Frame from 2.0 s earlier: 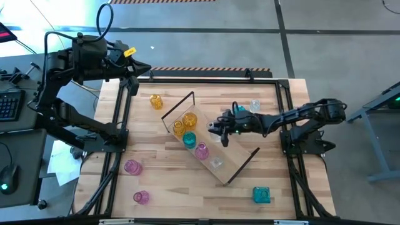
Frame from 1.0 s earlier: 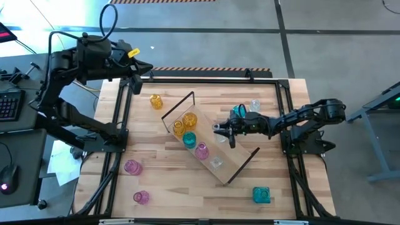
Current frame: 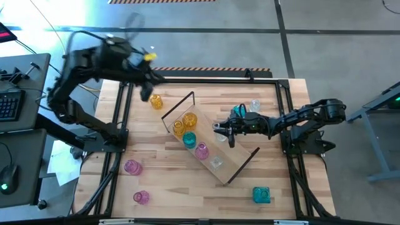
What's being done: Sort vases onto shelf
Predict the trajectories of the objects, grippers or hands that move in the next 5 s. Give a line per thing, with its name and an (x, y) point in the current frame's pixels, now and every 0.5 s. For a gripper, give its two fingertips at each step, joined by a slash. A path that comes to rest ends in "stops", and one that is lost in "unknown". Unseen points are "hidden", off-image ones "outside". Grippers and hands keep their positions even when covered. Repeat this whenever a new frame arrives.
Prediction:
robot's left gripper: (167, 81)/(167, 81) (199, 110)/(199, 110) (212, 121)/(212, 121) (211, 123)/(211, 123) (207, 112)/(207, 112) (160, 68)/(160, 68) (182, 96)/(182, 96) (206, 116)/(206, 116) (213, 126)/(213, 126) (219, 129)/(219, 129) (216, 127)/(216, 127)

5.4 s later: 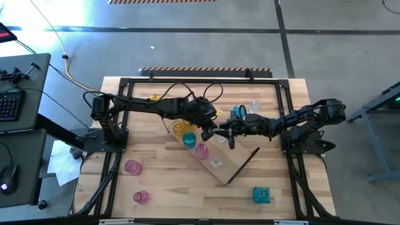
robot's left gripper: (217, 128)/(217, 128) (218, 131)/(218, 131) (217, 131)/(217, 131) (216, 131)/(216, 131) (219, 135)/(219, 135) (219, 135)/(219, 135) (222, 132)/(222, 132) (223, 126)/(223, 126) (222, 127)/(222, 127) (222, 123)/(222, 123) (221, 119)/(221, 119)
robot's right gripper: (213, 131)/(214, 128) (213, 131)/(213, 129) (210, 129)/(211, 126) (210, 127)/(210, 124) (209, 126)/(210, 121) (209, 130)/(210, 125) (209, 131)/(210, 127) (209, 135)/(210, 128) (205, 138)/(205, 130) (205, 138)/(205, 130) (208, 131)/(209, 123)

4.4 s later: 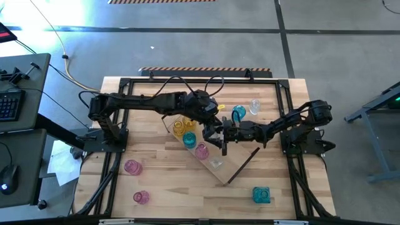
robot's left gripper: (222, 124)/(222, 124) (221, 120)/(221, 120) (209, 100)/(209, 100) (170, 81)/(170, 81) (153, 80)/(153, 80) (152, 82)/(152, 82) (152, 83)/(152, 83) (152, 84)/(152, 84) (152, 85)/(152, 85) (152, 84)/(152, 84) (149, 84)/(149, 84)
robot's right gripper: (204, 139)/(205, 131) (207, 131)/(208, 123) (216, 122)/(216, 116) (212, 108)/(213, 108) (196, 115)/(196, 115) (195, 124)/(195, 124) (200, 129)/(200, 129) (203, 133)/(203, 133) stops

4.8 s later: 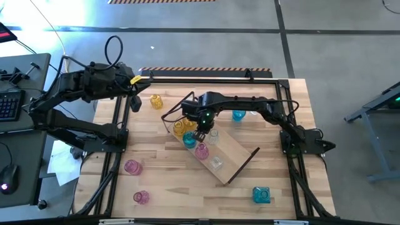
clear round glass vase: (213, 136) (214, 137) (214, 137) (218, 141) (221, 143) (221, 143) (221, 143) (222, 144) (224, 145) (225, 147) (226, 149)
pink tapered glass vase: (202, 151) (202, 152) (202, 152) (196, 179) (187, 198) (176, 200) (169, 199) (173, 199) (177, 200) stops
robot's left gripper: (150, 84)/(150, 84) (147, 83)/(147, 83) (144, 83)/(144, 83) (141, 83)/(141, 83) (142, 88)/(142, 88) (145, 92)/(145, 92) stops
robot's right gripper: (204, 133)/(204, 133) (206, 134)/(206, 134) (206, 136)/(206, 136) (208, 142)/(208, 142) (206, 127)/(206, 127) (205, 129)/(205, 129) (213, 135)/(213, 135) (215, 140)/(215, 140) (216, 144)/(216, 144) (217, 150)/(217, 150) (217, 146)/(217, 146)

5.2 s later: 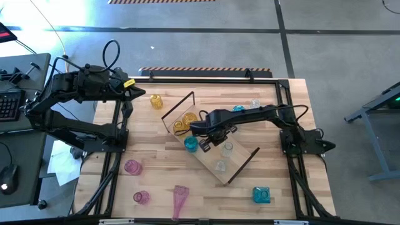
clear round glass vase: (227, 149) (227, 150) (228, 151) (229, 153) (232, 156) stops
robot's right gripper: (218, 142)/(218, 142) (225, 141)/(225, 141) (226, 144)/(226, 144) (227, 146)/(227, 146) (230, 149)/(230, 149) (231, 146)/(231, 146) (216, 145)/(216, 145) (215, 154)/(215, 154) (207, 164)/(207, 164) (205, 163)/(205, 163) (209, 159)/(209, 159)

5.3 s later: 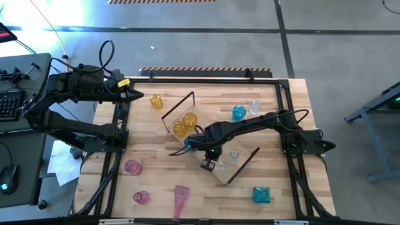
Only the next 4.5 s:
robot's right gripper: (212, 159)/(212, 159) (215, 162)/(215, 162) (216, 165)/(216, 165) (216, 163)/(216, 163) (210, 161)/(210, 161) (209, 179)/(209, 179) (214, 191)/(214, 191) (216, 186)/(216, 186) (216, 182)/(216, 182) (217, 182)/(217, 182)

